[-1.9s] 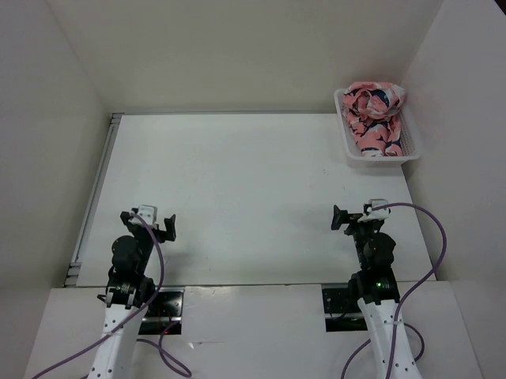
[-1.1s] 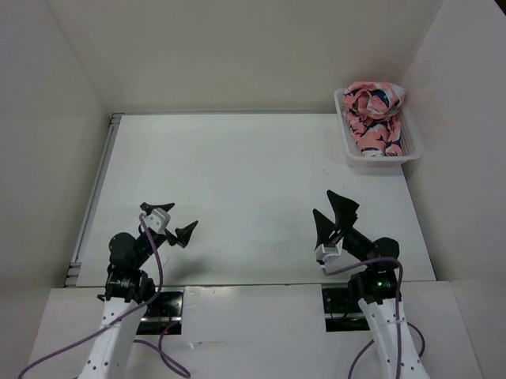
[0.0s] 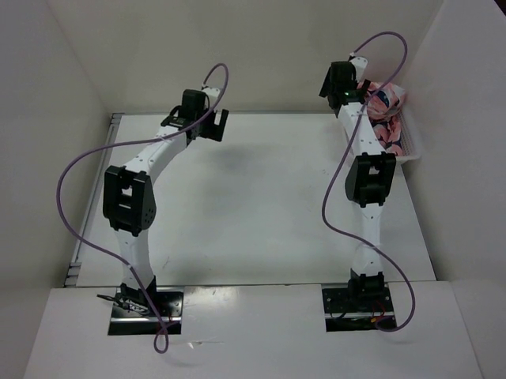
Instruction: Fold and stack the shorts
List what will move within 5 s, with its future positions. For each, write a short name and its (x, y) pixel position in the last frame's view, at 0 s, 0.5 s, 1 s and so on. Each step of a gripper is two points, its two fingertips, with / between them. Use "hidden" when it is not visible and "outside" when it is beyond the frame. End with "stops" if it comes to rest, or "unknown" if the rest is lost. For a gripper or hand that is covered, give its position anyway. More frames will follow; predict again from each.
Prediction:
pink shark-print shorts: (375, 117) (374, 118) (373, 118) (372, 115) (367, 113) (351, 91) (298, 115) (274, 165) (274, 165) (273, 164) (234, 153)
robot's left gripper: (199, 126)/(222, 133) (202, 137)/(224, 145) (203, 133)/(225, 141) (204, 128)/(227, 136) (206, 113)/(230, 122) (204, 104)/(229, 112) (169, 97)/(198, 100) (193, 165)/(216, 176) (219, 189)/(238, 201) (244, 188)/(244, 188) (185, 137)/(186, 137)
robot's right gripper: (332, 92)/(354, 100) (364, 106)/(384, 115) (366, 112)/(366, 112) (364, 102)/(364, 102) (357, 89)/(357, 89) outside (288, 18)/(307, 20) (276, 114)/(298, 112) (294, 177)/(314, 168) (306, 194)/(308, 192) (255, 201)/(255, 201)

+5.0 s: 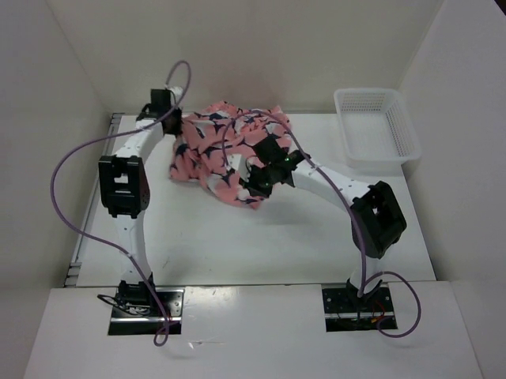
pink shark-print shorts: (229, 152) (204, 149) (202, 147) (202, 146) (213, 144) (239, 172) (241, 123) (242, 117) (252, 184) (250, 202) (250, 203)
robot's left gripper: (179, 130)/(181, 130) (208, 132)/(229, 141) (183, 187)/(203, 195) (183, 195)/(193, 200) (175, 179)/(175, 179) (167, 193)/(167, 193) (164, 67)/(164, 67) (165, 143)/(165, 143) (171, 224)/(171, 224) (163, 235)/(176, 243) (178, 197)/(191, 204)
robot's right gripper: (251, 196)/(251, 195) (260, 128)/(275, 122) (256, 119)/(271, 118) (262, 129)/(267, 129) (279, 136)/(279, 136) (304, 186)/(304, 186) (303, 52)/(303, 52) (309, 155)/(309, 155) (308, 210)/(308, 210) (317, 247)/(320, 223) (297, 207)/(300, 197)

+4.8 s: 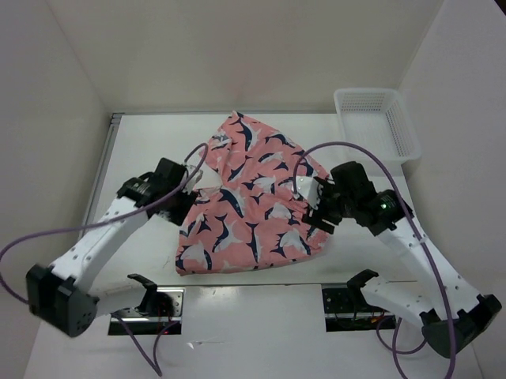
robot's left gripper: (167, 212)/(182, 220) (178, 199)/(191, 204) (193, 204)/(193, 204) (175, 182)/(175, 182) (169, 162)/(187, 166) (203, 140)/(219, 145) (204, 147)/(216, 149) (199, 155)/(213, 157) (199, 152)/(212, 155) (202, 166)/(202, 166) (170, 174)/(187, 176)
robot's right gripper: (312, 222)/(318, 200) (291, 226)/(292, 220) (293, 236)/(293, 232) (295, 241)/(295, 241) (259, 199)/(261, 193) (289, 165)/(294, 162) (291, 168)/(297, 166) (292, 167)/(298, 164) (293, 166)/(298, 163) (295, 165)/(300, 162) (290, 164)/(299, 157)

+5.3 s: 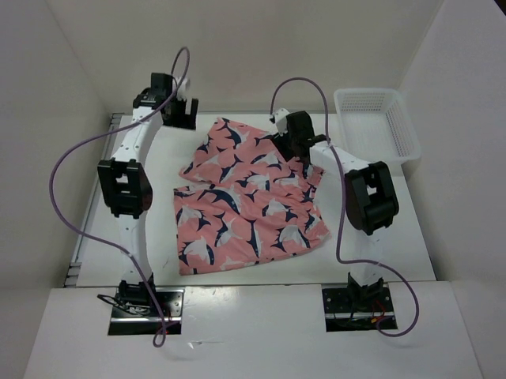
pink shark-print shorts: (248, 201) (248, 201) (249, 200) (245, 203) (236, 209) (228, 213) (228, 213) (229, 209) (240, 184) (249, 179) (257, 206)
robot's left gripper: (173, 126)/(196, 129) (221, 124)/(240, 131) (206, 122)/(226, 128) (220, 130)/(222, 131) (182, 143)/(194, 145) (183, 130)/(203, 133) (194, 137)/(202, 138) (200, 136)/(200, 136) (198, 89)/(198, 89) (202, 113)/(202, 113) (200, 189)/(200, 189)
robot's right gripper: (285, 152)/(298, 143) (299, 169)/(311, 158) (309, 174)/(323, 163) (309, 173)/(320, 163) (275, 185)/(281, 174) (281, 170)/(294, 157) (285, 183)/(296, 172) (289, 179)/(289, 179) (304, 129)/(304, 129) (315, 157)/(315, 157) (319, 180)/(319, 180)

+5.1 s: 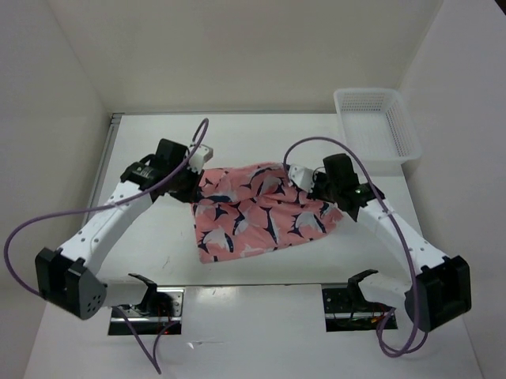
pink shark-print shorts: (259, 211) (263, 229) (263, 231) (260, 226) (252, 204) (247, 176) (247, 176) (247, 176) (249, 177) (254, 181) (259, 192)
robot's left gripper: (197, 197)/(197, 197) (190, 237)/(198, 243) (191, 217)/(208, 229) (207, 222)/(219, 230) (203, 177)/(215, 180) (195, 156)/(209, 159) (178, 197)/(192, 201) (178, 199)/(183, 200) (183, 192)/(183, 192) (198, 212)/(198, 212) (188, 221)/(193, 224)
robot's right gripper: (321, 186)/(321, 186) (335, 227)/(333, 221) (321, 203)/(321, 190) (289, 226)/(289, 226) (270, 192)/(270, 192) (265, 152)/(271, 147) (300, 191)/(307, 178) (307, 195)/(312, 182) (313, 182)/(313, 182) (321, 190)/(321, 190) (332, 215)/(334, 198)

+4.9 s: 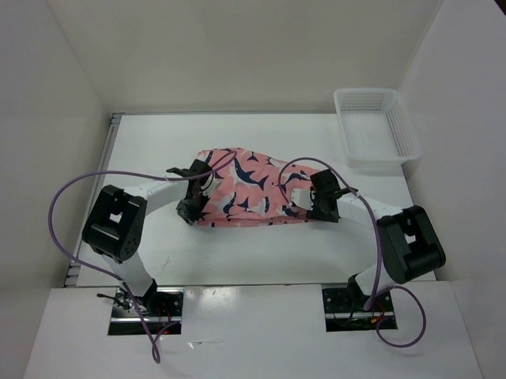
pink shark-print shorts: (259, 192) (259, 192) (259, 192) (259, 192) (251, 186) (239, 177) (237, 174) (241, 172) (250, 166) (253, 163) (248, 163)
robot's left gripper: (189, 222)/(192, 224) (190, 208)/(202, 213) (205, 196)/(218, 202) (206, 200)/(218, 206) (198, 194)/(211, 200) (177, 170)/(193, 174) (238, 158)/(252, 167) (247, 157)/(263, 166) (202, 144)/(224, 153) (198, 177)/(210, 180) (221, 178)/(225, 179)
robot's right gripper: (332, 214)/(334, 200) (320, 168)/(332, 149) (313, 198)/(330, 190) (326, 207)/(345, 205) (324, 203)/(324, 203) (309, 186)/(309, 186) (300, 178)/(300, 178) (302, 173)/(302, 173) (314, 159)/(314, 159) (319, 137)/(319, 137) (256, 147)/(256, 147)

